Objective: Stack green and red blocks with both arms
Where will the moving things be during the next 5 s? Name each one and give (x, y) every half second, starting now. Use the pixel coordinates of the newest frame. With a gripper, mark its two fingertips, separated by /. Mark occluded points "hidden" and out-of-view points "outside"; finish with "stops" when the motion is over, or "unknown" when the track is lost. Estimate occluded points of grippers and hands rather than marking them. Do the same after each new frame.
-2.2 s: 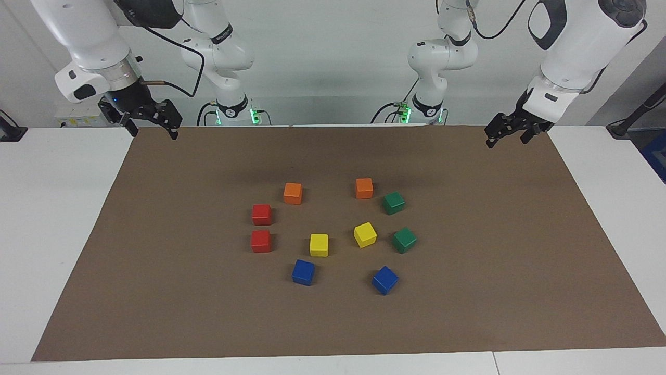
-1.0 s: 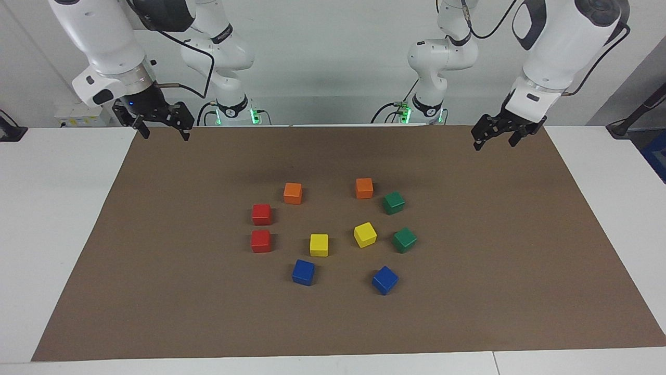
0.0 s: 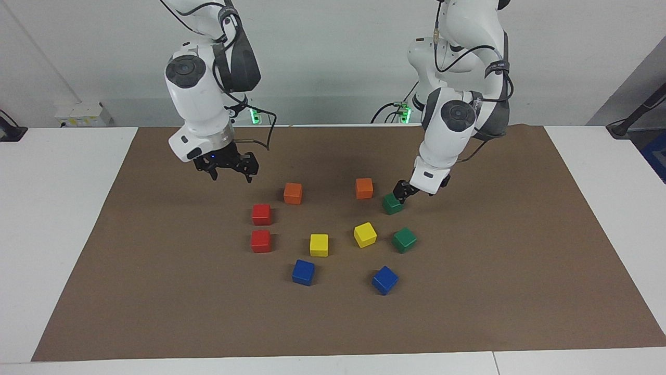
red cube: (262, 215) (262, 215) (262, 215) (262, 215) (262, 215) (262, 215) (262, 215) (262, 215) (246, 214) (207, 215) (187, 221)
green cube: (393, 203) (393, 203) (393, 203) (393, 203) (393, 203) (393, 203) (393, 203) (408, 205) (456, 213) (492, 222) (492, 229)
robot's left gripper: (405, 202)/(431, 194) (395, 206)/(420, 197) (389, 208)/(412, 197) (387, 208)/(410, 197) (384, 209)/(407, 198) (384, 210)/(406, 200) (384, 211)/(406, 200) (391, 211)/(405, 205) (455, 216)/(470, 213) (483, 226)/(499, 224) (484, 231)/(500, 229)
robot's right gripper: (215, 177)/(247, 179) (238, 200)/(268, 202) (241, 211)/(270, 214) (242, 210)/(270, 213) (242, 210)/(271, 211) (248, 210)/(276, 210) (249, 212)/(276, 212) (250, 217)/(278, 217) (252, 217)/(268, 217) (198, 217)/(216, 217) (184, 225)/(202, 224)

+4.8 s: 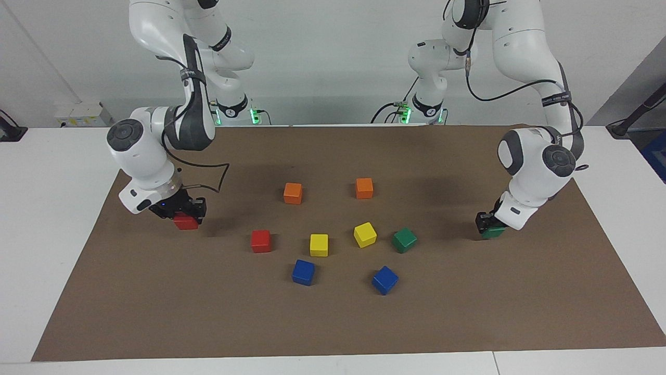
robot's left gripper: (483, 230)/(499, 228) (483, 233)/(499, 231) (481, 232)/(496, 230) (478, 232)/(501, 229) (483, 233)/(511, 228) (437, 236)/(462, 224) (408, 241)/(432, 227) (399, 248)/(422, 234) (396, 247)/(419, 233) stops
robot's right gripper: (181, 222)/(199, 222) (187, 228)/(204, 226) (184, 228)/(202, 226) (179, 229)/(196, 227) (180, 230)/(196, 228) (179, 232)/(196, 230) (177, 233)/(198, 230) (168, 231)/(197, 229) (176, 218)/(211, 215) (220, 219)/(255, 214) (233, 233)/(264, 229)

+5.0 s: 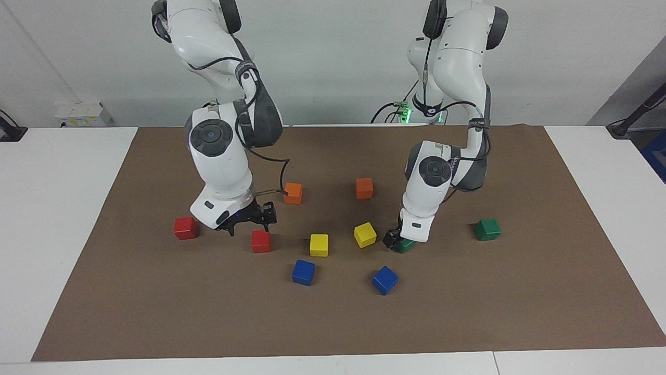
red cube: (261, 242) (261, 242) (261, 242) (261, 242) (261, 242) (260, 241) (251, 240) (223, 234) (183, 219) (169, 213) (171, 216)
green cube: (405, 241) (405, 241) (420, 230) (488, 215) (505, 217) (506, 222) (502, 223) stops
robot's left gripper: (394, 248)/(416, 234) (397, 245)/(412, 236) (420, 230)/(434, 222) (478, 216)/(495, 213) (492, 216)/(509, 215) (495, 220)/(511, 219) (489, 222)/(505, 220) stops
robot's right gripper: (233, 233)/(265, 229) (240, 240)/(273, 237) (244, 244)/(275, 242) (244, 245)/(274, 243) (245, 246)/(275, 244) (247, 247)/(275, 245) (249, 246)/(266, 245) (199, 233)/(219, 232) (168, 218)/(188, 215) (162, 217)/(180, 215) (164, 222)/(183, 220)

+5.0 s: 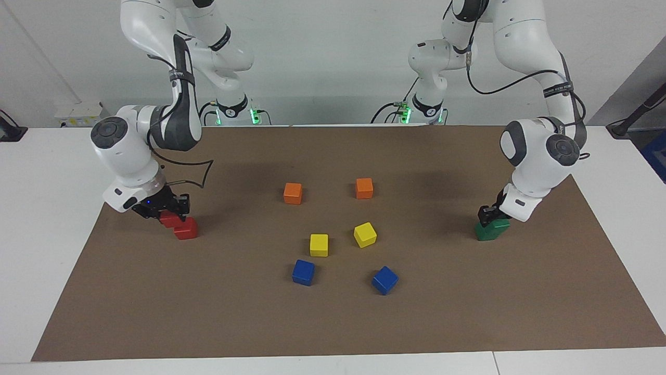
robot's left gripper: (486, 224)/(501, 221) (481, 223)/(507, 218) (492, 205)/(520, 199) (501, 161)/(531, 155) (491, 156)/(522, 151) (490, 156)/(522, 152) (485, 155)/(518, 151) (487, 153)/(519, 149) (492, 150)/(524, 146) (495, 152)/(528, 148) (500, 154)/(533, 151)

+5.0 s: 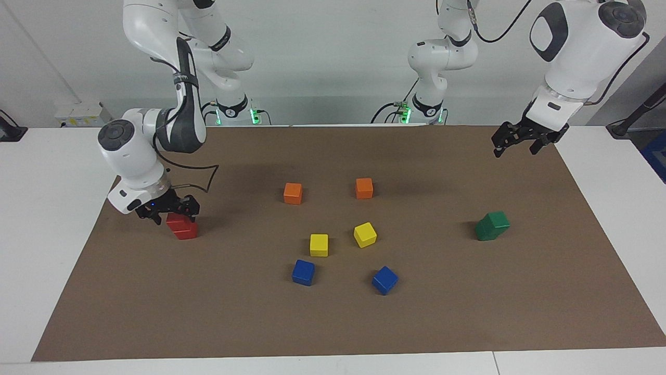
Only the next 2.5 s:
robot's right gripper: (160, 222)/(192, 220) (146, 173)/(182, 172) (133, 129)/(171, 129) (132, 124)/(171, 123) (131, 126)/(169, 126) (126, 127)/(164, 127)

